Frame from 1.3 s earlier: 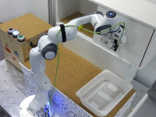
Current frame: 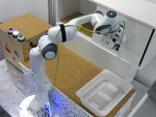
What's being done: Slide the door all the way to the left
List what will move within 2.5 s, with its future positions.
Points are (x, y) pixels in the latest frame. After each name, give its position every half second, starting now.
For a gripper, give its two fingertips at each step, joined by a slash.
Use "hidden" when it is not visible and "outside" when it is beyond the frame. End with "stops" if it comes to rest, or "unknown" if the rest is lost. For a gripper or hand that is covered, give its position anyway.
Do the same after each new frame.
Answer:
white sliding cabinet door: (120, 35) (117, 33) (112, 31) (107, 29) (104, 27) (102, 26)
gripper: (116, 40)/(114, 39) (113, 38)/(111, 37) (108, 36)/(106, 35) (103, 33)/(101, 32) (101, 32)/(98, 31) (95, 30)/(93, 28)

